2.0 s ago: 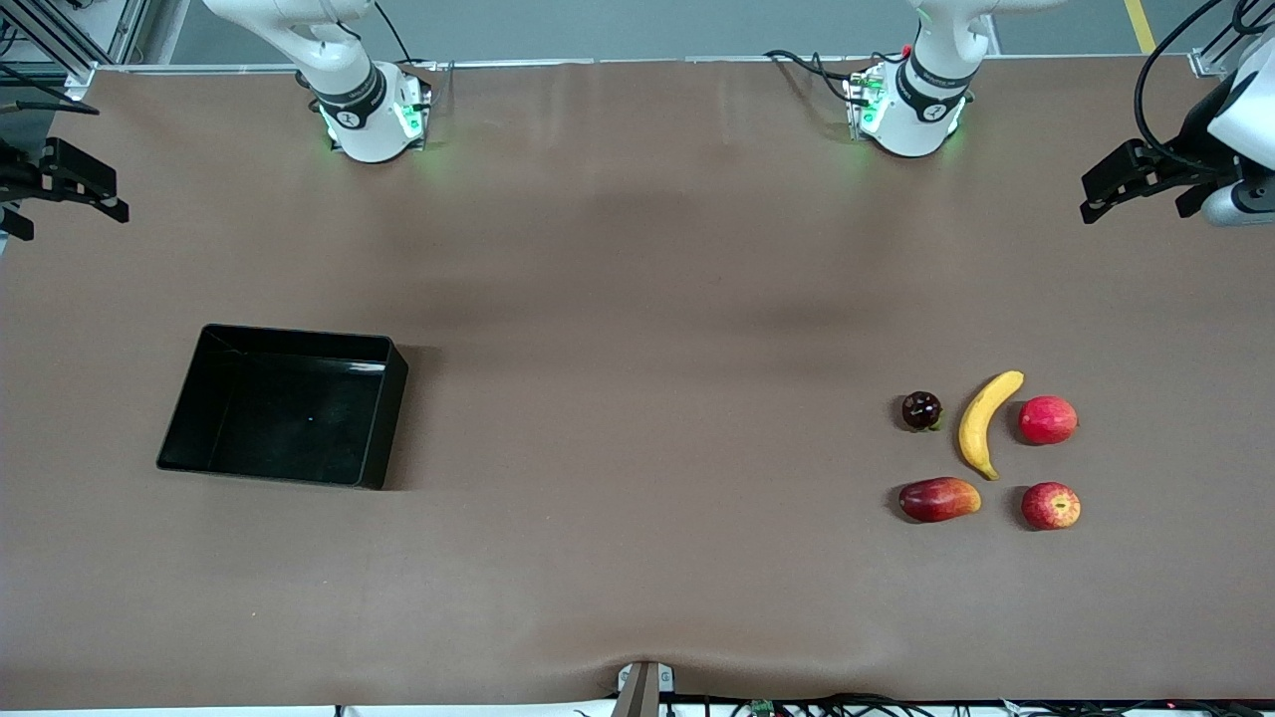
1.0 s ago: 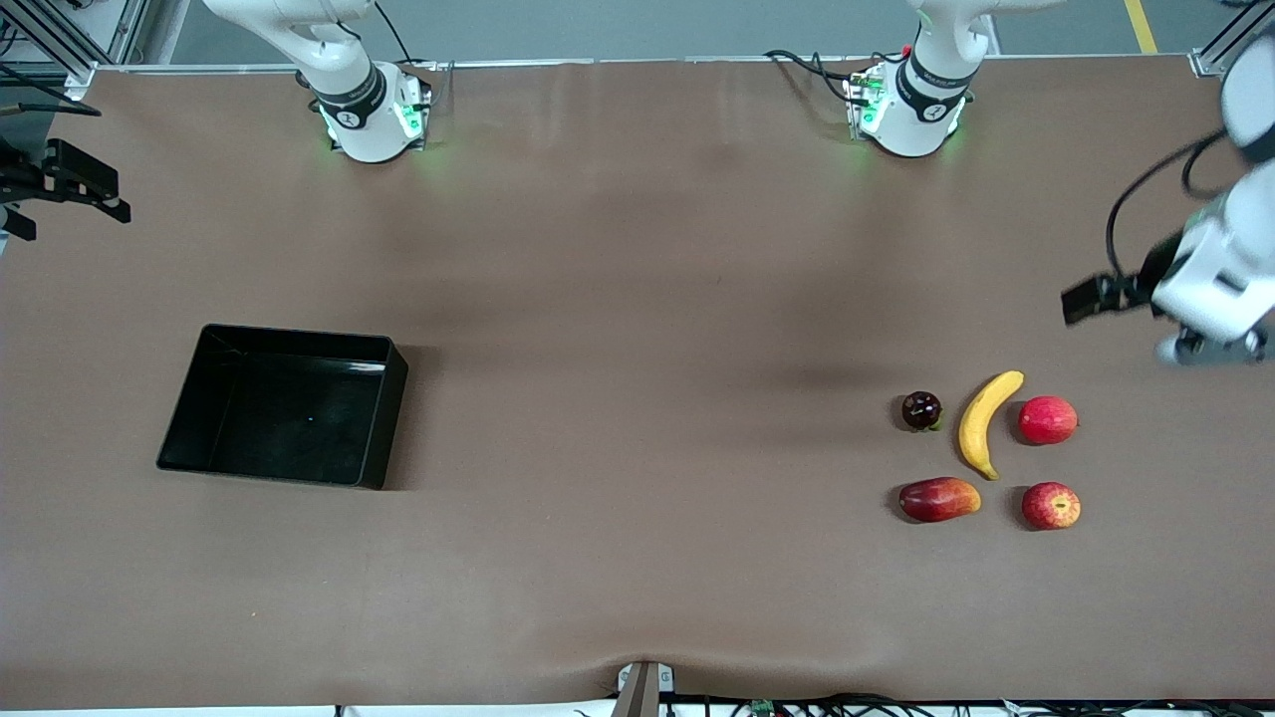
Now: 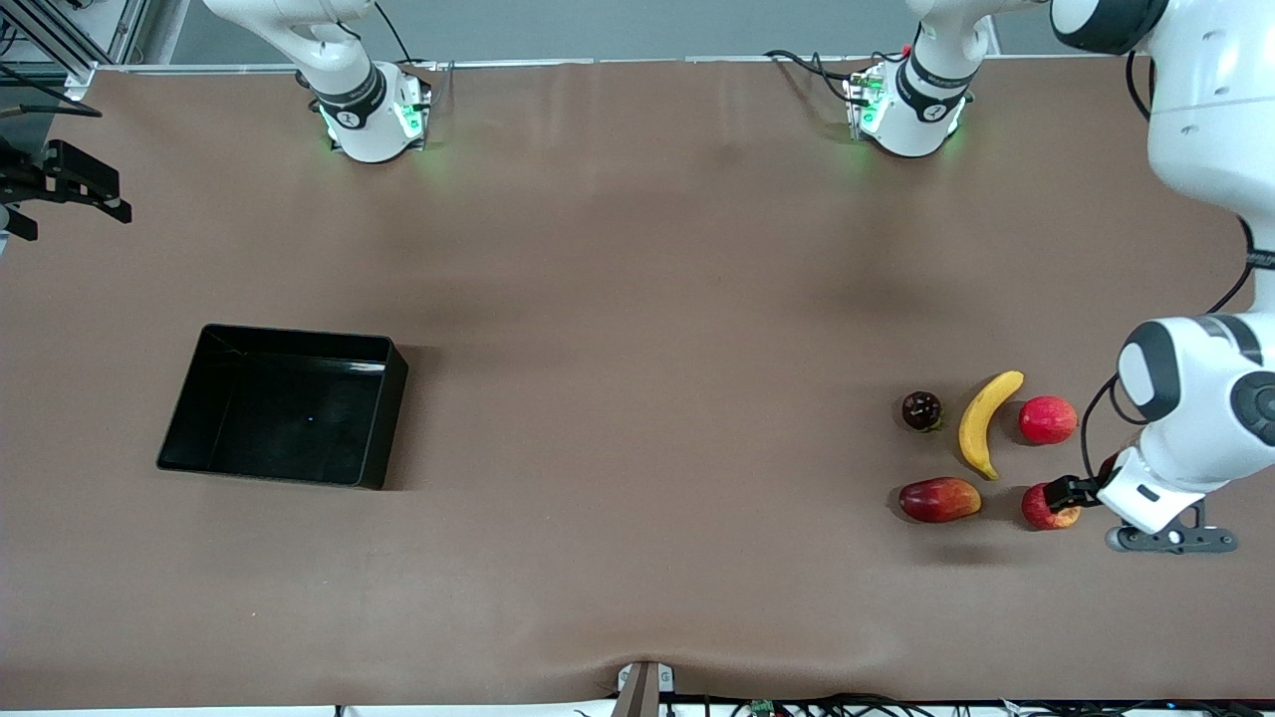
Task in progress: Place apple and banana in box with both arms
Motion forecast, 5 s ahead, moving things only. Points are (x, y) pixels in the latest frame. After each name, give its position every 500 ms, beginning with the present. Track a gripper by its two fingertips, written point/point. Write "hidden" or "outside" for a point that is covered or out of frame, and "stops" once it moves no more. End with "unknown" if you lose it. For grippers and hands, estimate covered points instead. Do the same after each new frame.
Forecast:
red-yellow apple: (1050, 506) (1051, 507) (1051, 509) (1062, 519) (1060, 485) (979, 453) (893, 418) (870, 403) (865, 399) stops
robot's left gripper: (1055, 508)/(1120, 509) (1031, 511)/(1092, 512) (1023, 511)/(1080, 512) (1041, 524)/(1089, 527) (1036, 486)/(1092, 494) (950, 452)/(1003, 457) (862, 421)/(914, 419) (843, 406)/(895, 403) (838, 403)/(890, 400) stops
robot's right gripper: (39, 232)/(126, 215) (38, 231)/(125, 215) (38, 231)/(125, 215) (38, 231)/(125, 215) (37, 231)/(125, 215) (37, 231)/(124, 216) (35, 289)/(118, 278) (67, 340)/(140, 330) (107, 373)/(169, 365) (138, 377)/(195, 369) (152, 378)/(195, 372)

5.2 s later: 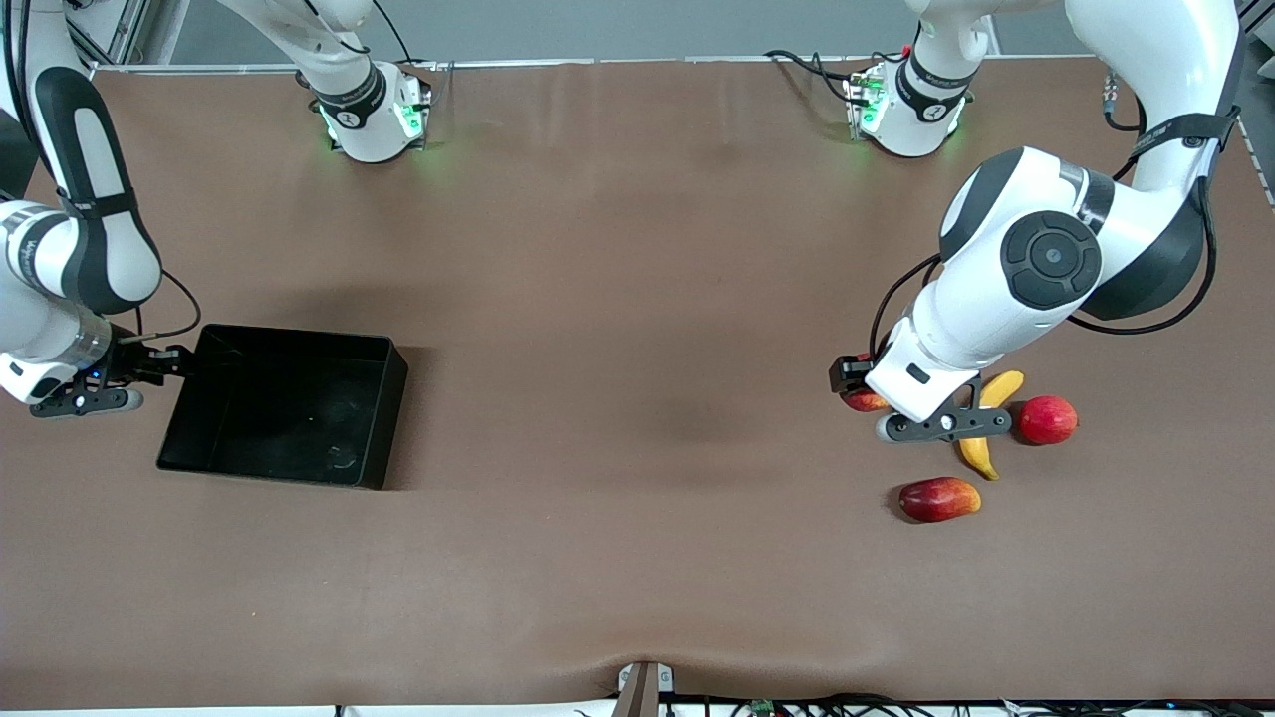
black box: (283, 406) (283, 402) (297, 378) (408, 375) (562, 371) (632, 382) (665, 372) stops
red-yellow apple: (869, 386) (869, 384) (891, 380) (898, 375) (895, 370) (848, 353) (774, 354) hidden hidden hidden (719, 343)
robot's left gripper: (844, 392)/(895, 388) (846, 391)/(897, 388) (869, 389)/(920, 383) (880, 384)/(931, 378) (877, 379)/(928, 373) (830, 361)/(881, 353) (752, 369)/(797, 356) (704, 372)/(743, 358) (703, 353)/(740, 340) (699, 354)/(740, 340) (734, 380)/(789, 360)
robot's right gripper: (157, 379)/(194, 374) (183, 383)/(189, 383) (187, 366)/(191, 366) (257, 362)/(260, 362) (452, 352)/(456, 352) (539, 362)/(542, 363) (564, 349)/(574, 349) (475, 370)/(529, 375) (282, 395)/(348, 395) (86, 345)/(160, 348) (14, 252)/(98, 255)

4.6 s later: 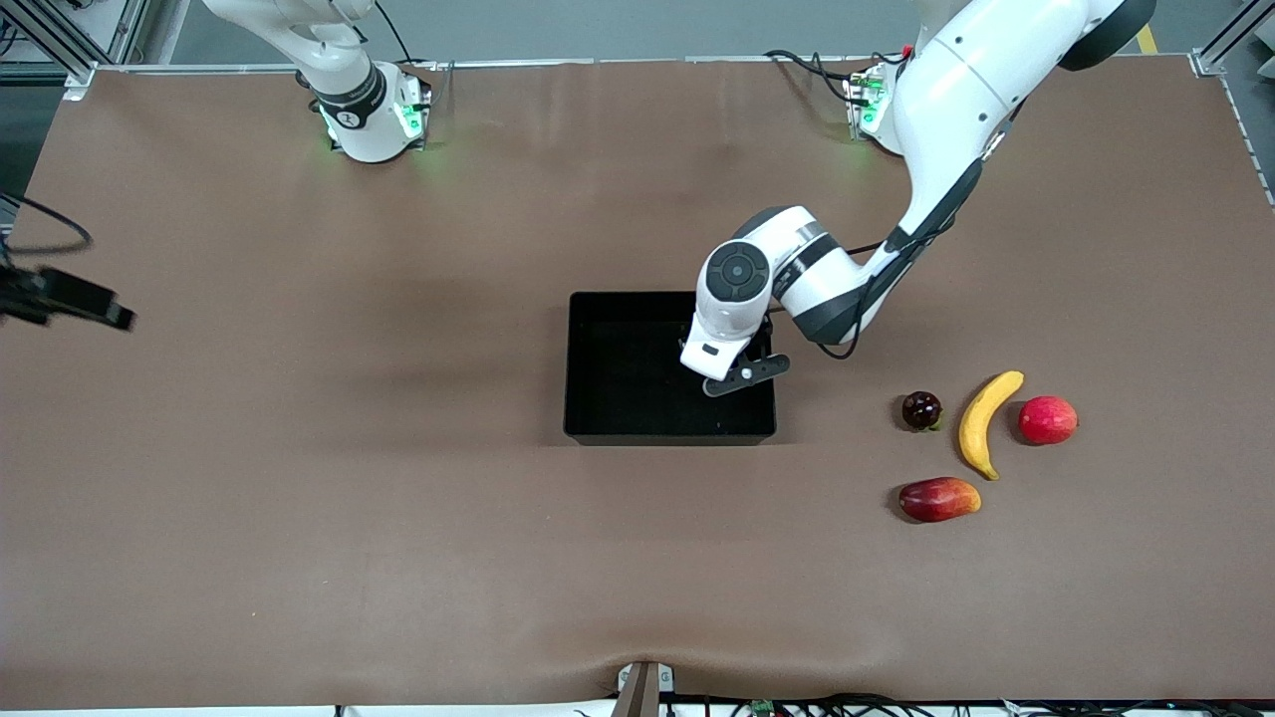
yellow banana: (986, 422) (986, 422) (986, 422) (986, 422) (986, 422) (987, 420) (988, 418) hidden (817, 365) (712, 363) (665, 381)
robot's left gripper: (696, 359)/(744, 342) (764, 388)/(823, 369) (917, 412)/(981, 405) (954, 416)/(1013, 419) (954, 419)/(1010, 425) (953, 427)/(990, 432) (966, 419)/(991, 424) (910, 381)/(937, 385) (760, 360)/(786, 359) (670, 371)/(695, 368) (631, 395)/(654, 392)
robot's right gripper: (51, 317)/(128, 322) (22, 243)/(106, 244) (39, 222)/(125, 221) (33, 224)/(123, 223) stops

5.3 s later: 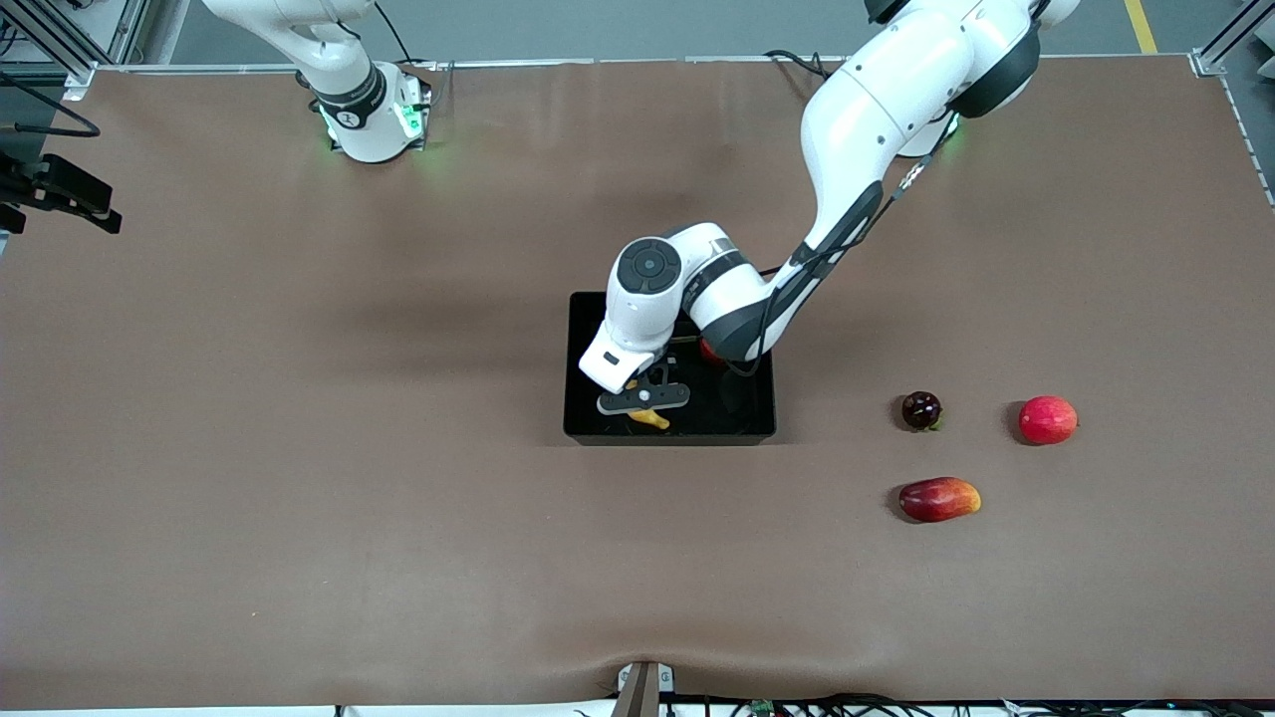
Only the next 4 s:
robot's left gripper: (615, 392)/(637, 389) (616, 398)/(644, 397) (644, 430)/(705, 425) (790, 406)/(863, 391) (968, 378)/(1049, 361) (1080, 326)/(1171, 315) (1125, 287)/(1219, 280) (1120, 242)/(1209, 240) (1090, 206)/(1178, 203)

